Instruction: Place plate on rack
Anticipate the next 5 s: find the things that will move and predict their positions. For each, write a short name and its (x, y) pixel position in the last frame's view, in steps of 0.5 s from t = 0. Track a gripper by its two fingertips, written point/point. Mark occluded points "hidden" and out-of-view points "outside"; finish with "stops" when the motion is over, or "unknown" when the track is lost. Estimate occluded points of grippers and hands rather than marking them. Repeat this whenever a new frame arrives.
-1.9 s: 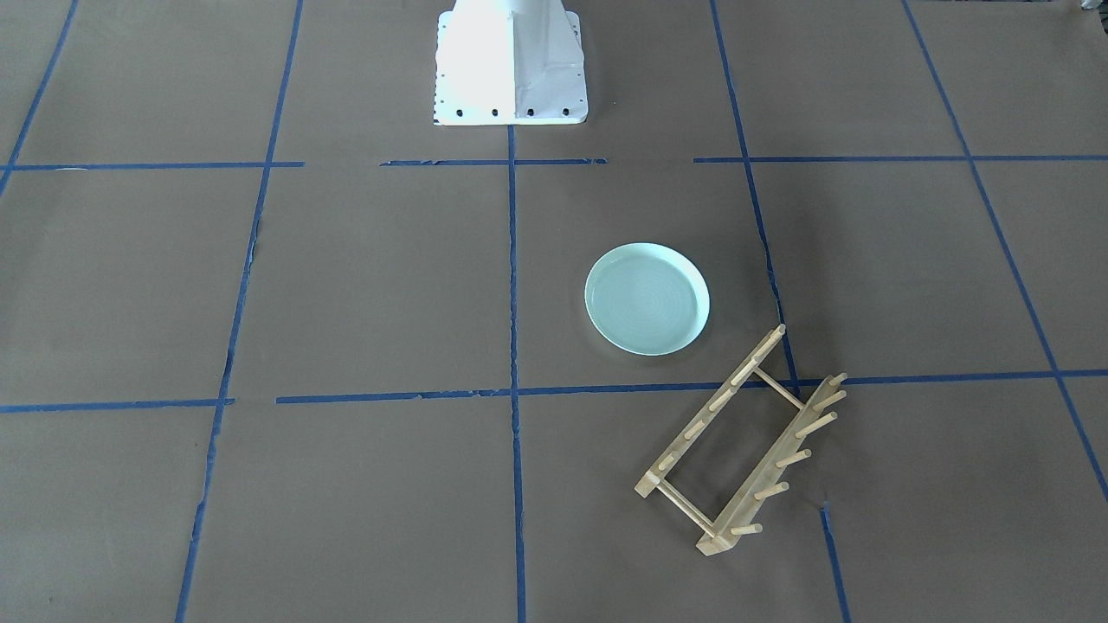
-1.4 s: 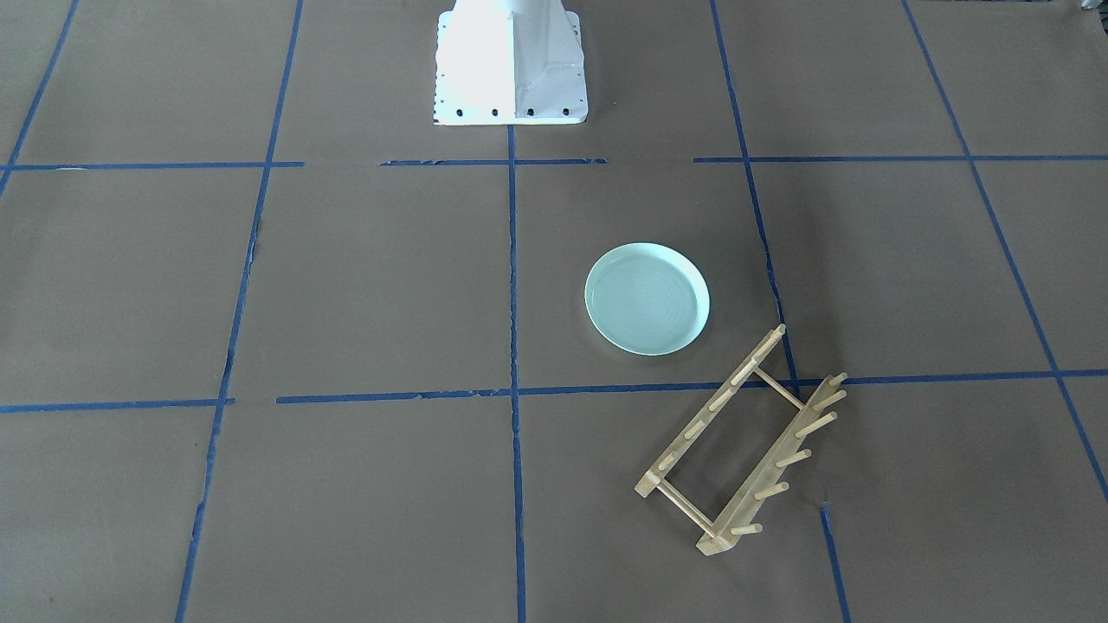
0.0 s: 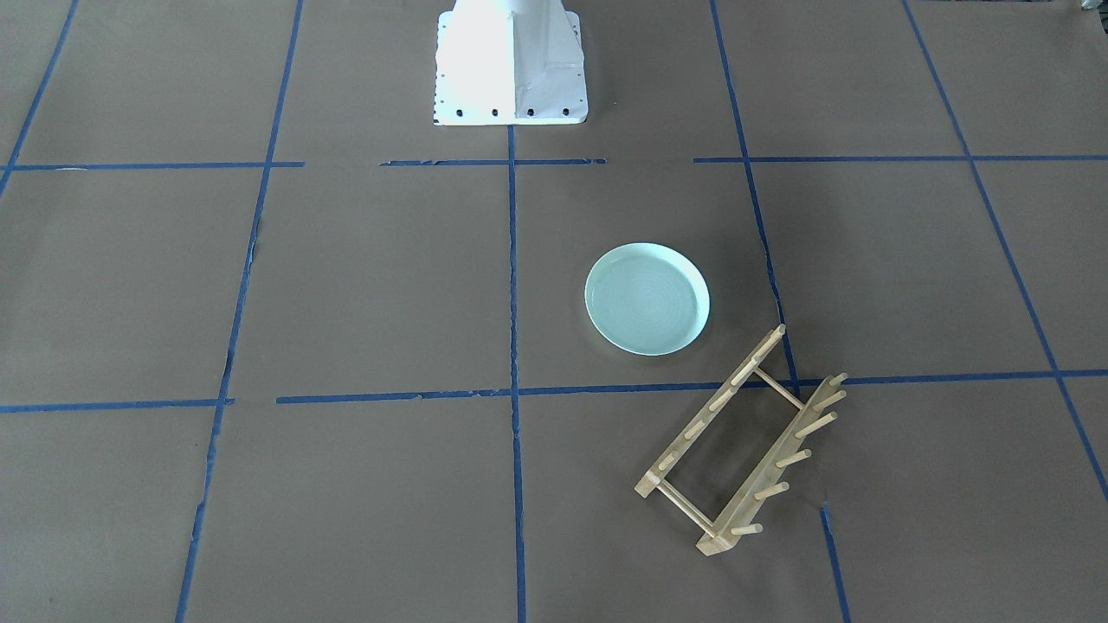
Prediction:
light blue plate: (648, 299) (648, 299) (648, 299) (648, 299) (648, 299) (648, 299) (649, 297) (656, 290) (666, 293) (720, 335) (812, 410)
robot's left gripper: outside (1091, 268)/(1029, 275) (833, 276)/(772, 288) (669, 262)/(611, 275) (628, 289)/(571, 300) (620, 290)/(567, 296) (601, 294)/(583, 296) (595, 298)/(593, 298) (603, 294)/(600, 295) (700, 316)/(699, 316) (813, 390)/(813, 390)

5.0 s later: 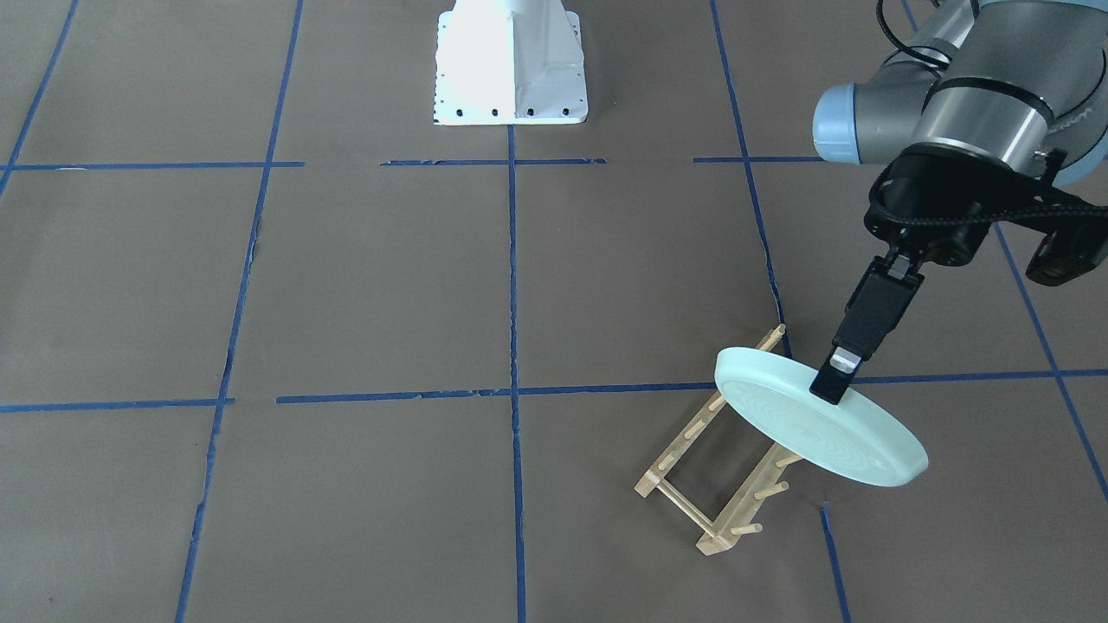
light blue plate: (821, 417) (805, 434) (789, 451) (774, 467) (757, 464) (748, 464) (740, 465) (735, 470) (729, 478) stops
robot's left gripper: (821, 396)/(821, 396) (846, 441)/(846, 441) (801, 435)/(801, 435) (764, 447)/(763, 447) (731, 438)/(731, 438) (724, 443)/(723, 443) (722, 449)/(721, 449) (720, 453)/(719, 453) (744, 450)/(720, 447) (870, 404)/(834, 404) (1044, 365)/(990, 369)

